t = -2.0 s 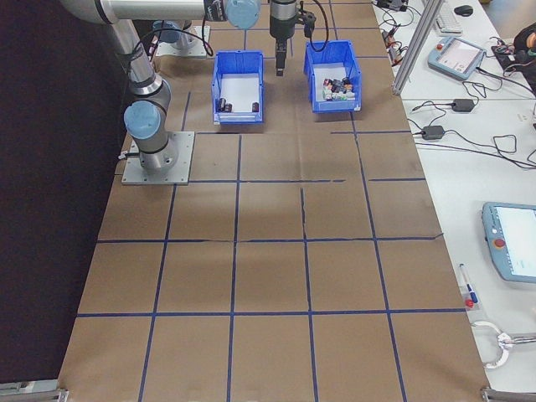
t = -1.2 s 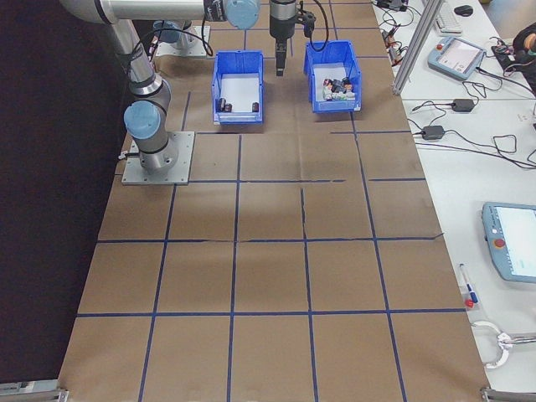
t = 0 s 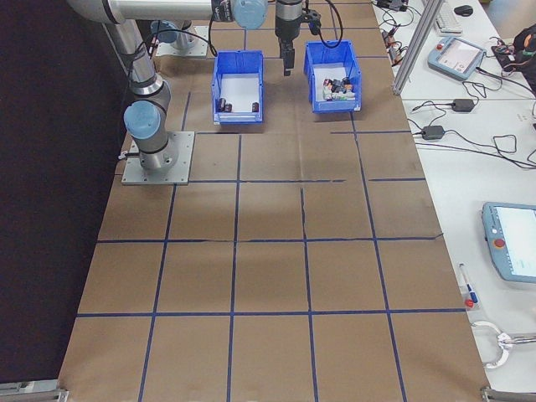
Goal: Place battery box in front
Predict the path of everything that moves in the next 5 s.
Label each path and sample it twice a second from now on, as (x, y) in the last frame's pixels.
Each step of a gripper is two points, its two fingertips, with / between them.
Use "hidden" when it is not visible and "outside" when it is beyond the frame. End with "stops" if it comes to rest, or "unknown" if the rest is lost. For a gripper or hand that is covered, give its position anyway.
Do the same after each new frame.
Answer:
blue bin with black batteries: (238, 87) (238, 87) (238, 87) (238, 87) (238, 87) (240, 86) (244, 85) (248, 83) (252, 78) (266, 67) (282, 56)
blue bin with colorful buttons: (332, 77) (332, 77) (332, 77) (332, 77) (332, 77) (332, 77) (332, 77) (334, 76) (342, 73) (344, 90) (345, 112)
left gripper: outside outside (202, 51)/(226, 50) (203, 57)/(226, 56) (204, 68)/(227, 67) (208, 72)/(226, 71) (214, 71)/(225, 71) (219, 70)/(224, 70) (222, 66)/(227, 66) (234, 54)/(239, 53) (248, 40)/(253, 40)
right gripper: (286, 76)/(291, 61) (294, 64)/(307, 55) (302, 51)/(323, 49) (304, 48)/(328, 49) (302, 53)/(325, 54) (303, 58)/(322, 59) (308, 63)/(318, 63) (312, 65)/(317, 65) (318, 59)/(323, 59) (318, 76)/(323, 76) (317, 96)/(322, 96)

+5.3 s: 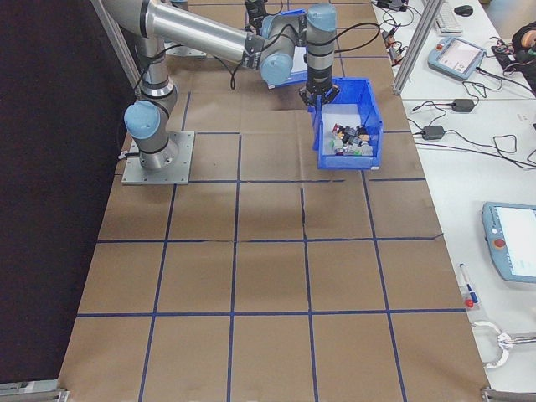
blue bin with black batteries: (291, 49) (304, 59) (317, 69) (327, 76) (328, 79) stops
blue bin with colorful buttons: (346, 124) (332, 130) (319, 137) (307, 141) (299, 141) (290, 138) (279, 131) (267, 124) (262, 115) (259, 105) (257, 98)
left gripper: (256, 33)/(261, 32) (273, 44)/(277, 43) (289, 56)/(293, 55) (301, 64)/(305, 63) (302, 67)/(306, 66) (299, 59)/(305, 60) (292, 36)/(301, 41) (285, 13)/(298, 23) outside outside outside
right gripper: (317, 107)/(322, 107) (302, 114)/(307, 114) (288, 121)/(292, 121) (275, 125)/(279, 125) (268, 125)/(272, 125) (259, 122)/(263, 122) (249, 115)/(253, 115) (239, 109)/(243, 109) (234, 100)/(238, 100) (233, 90)/(237, 90) (231, 84)/(237, 84)

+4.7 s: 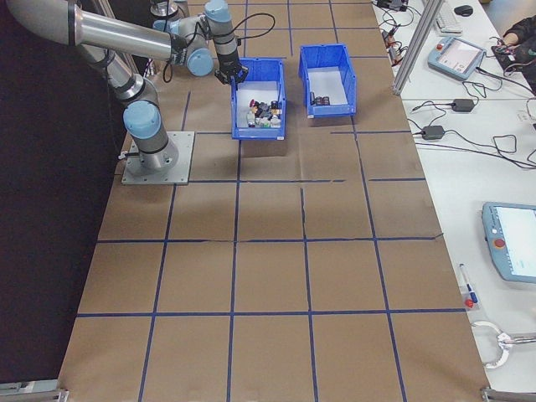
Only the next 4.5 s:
right gripper: (232, 85)/(236, 85) (230, 83)/(238, 83) (229, 81)/(241, 81) (227, 79)/(243, 79) (224, 75)/(245, 73) (235, 67)/(258, 70) (254, 63)/(273, 68) (274, 73)/(284, 67) (291, 81)/(293, 65) (290, 82)/(291, 66)

